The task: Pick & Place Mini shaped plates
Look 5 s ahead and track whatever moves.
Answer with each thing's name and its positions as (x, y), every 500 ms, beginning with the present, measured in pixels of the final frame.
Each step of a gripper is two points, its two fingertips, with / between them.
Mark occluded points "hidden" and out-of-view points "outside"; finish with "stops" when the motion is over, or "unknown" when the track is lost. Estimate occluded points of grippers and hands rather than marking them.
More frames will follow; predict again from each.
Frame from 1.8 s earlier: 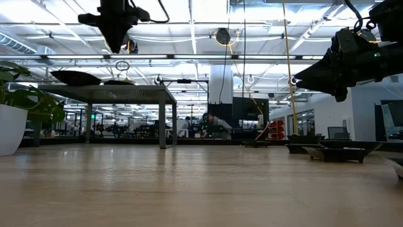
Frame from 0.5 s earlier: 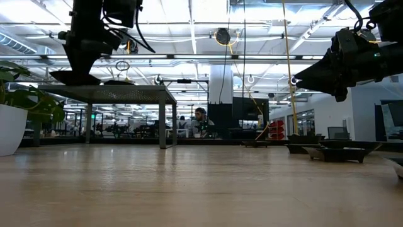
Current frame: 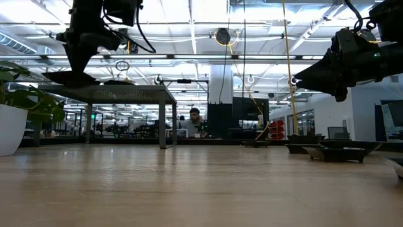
dark leaf-shaped plate: (71, 79) (101, 49) (120, 61) hidden hidden hidden hidden hidden hidden hidden hidden
robot's left gripper: (74, 77)/(74, 77) (113, 43)/(113, 43) (132, 54)/(132, 54) (132, 69)/(134, 69) (140, 61)/(143, 61) (150, 22)/(152, 20) outside outside outside outside outside
robot's right gripper: (298, 77)/(299, 84) (298, 77)/(299, 84) (298, 78)/(299, 84) (298, 77)/(299, 84) (298, 77)/(299, 84) (298, 78)/(299, 84) (298, 77)/(299, 84) (296, 66)/(297, 75) (297, 44)/(296, 55) (299, 36)/(298, 48) (285, 44)/(287, 52)

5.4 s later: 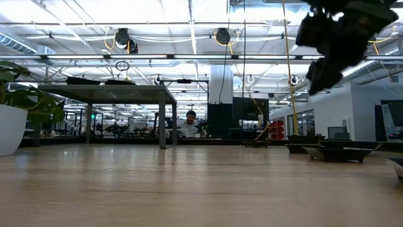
dark flared footed plate: (336, 154) (336, 154) (336, 154) (275, 129) (191, 120) (163, 133) (164, 144) (164, 149) stops
robot's left gripper: outside outside outside outside outside outside outside outside (165, 13)/(165, 10) (171, 42)/(170, 40) (161, 77)/(160, 75)
robot's right gripper: (315, 80)/(310, 89) (317, 131)/(306, 134) (320, 157)/(312, 158) (256, 113)/(256, 113) (175, 113)/(175, 113) (168, 128)/(169, 129) (175, 100)/(179, 107) (235, 42)/(236, 47) (276, 45)/(275, 51) (290, 63)/(288, 69) (293, 73)/(291, 78)

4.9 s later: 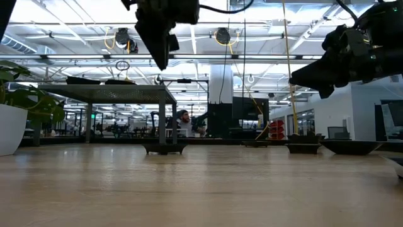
dark flared footed plate: (164, 149) (164, 149) (164, 149) (164, 149) (164, 149) (164, 149) (162, 149) (199, 81) (177, 62) (154, 72) (150, 79)
robot's left gripper: (162, 70)/(161, 68) (162, 88)/(160, 87) (137, 87)/(134, 85) (130, 98)/(127, 97) (151, 128)/(145, 129) (165, 148)/(150, 156) (157, 153)/(157, 153) (205, 76)/(205, 76) (186, 52)/(187, 52) (157, 73)/(157, 73) (152, 79)/(152, 79)

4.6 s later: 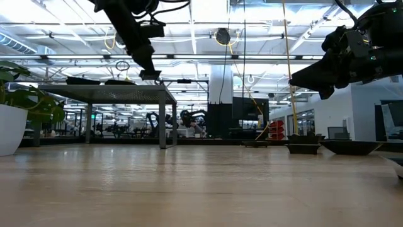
dark flared footed plate: (150, 75) (150, 80) (150, 84) (150, 86) hidden hidden hidden hidden hidden hidden hidden
robot's left gripper: (156, 74)/(156, 74) (153, 79)/(153, 79) (156, 84)/(157, 84) (156, 84)/(156, 84) (158, 69)/(160, 72) (173, 30)/(178, 32) (175, 13)/(182, 14) (175, 13)/(182, 13) (175, 12)/(182, 12) (174, 11)/(181, 12) (173, 7)/(180, 7)
robot's right gripper: (294, 75)/(292, 80) (294, 75)/(292, 80) (294, 75)/(292, 80) (294, 75)/(292, 80) (294, 75)/(292, 80) (294, 75)/(292, 80) (294, 75)/(292, 80) (295, 31)/(292, 39) (301, 13)/(297, 22) (287, 44)/(287, 51) (267, 79)/(271, 83)

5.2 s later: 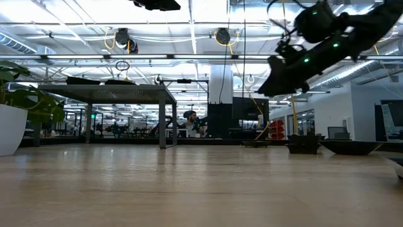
dark rectangular mini plate: (256, 144) (256, 144) (256, 144) (255, 144) (246, 142) (212, 135) (159, 126) (146, 141) (142, 148) stops
robot's left gripper: (173, 6)/(180, 6) (173, 6)/(181, 6) (173, 5)/(181, 6) (173, 6)/(181, 6) (174, 4)/(182, 5) outside outside outside outside outside outside
robot's right gripper: (257, 90)/(263, 92) (240, 121)/(249, 123) (235, 136)/(244, 137) (241, 142)/(248, 142) (241, 142)/(241, 142) (213, 126)/(213, 126) (156, 114)/(156, 114) (138, 128)/(139, 128) (157, 92)/(162, 97) (267, 109)/(268, 109) (288, 147)/(294, 145)

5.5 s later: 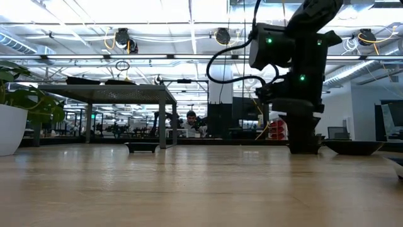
dark footed mini plate: (304, 149) (246, 127) (175, 141) (161, 147) (162, 148) (162, 149) (163, 151) (163, 151) (163, 151) (161, 151) (157, 151)
dark boat-shaped plate: (353, 148) (353, 148) (353, 148) (353, 148) (357, 146) (361, 145) (365, 143) (341, 139) (270, 135) (211, 140) (187, 146)
robot's right gripper: (293, 154)/(295, 153) (235, 115)/(235, 115) (166, 135)/(166, 135) (159, 136)/(159, 135) (230, 91)/(229, 94) (331, 134)/(336, 131) (346, 152)/(349, 149) (350, 148)/(350, 148) (246, 100)/(246, 100) (198, 135)/(198, 135) (176, 111)/(177, 109)

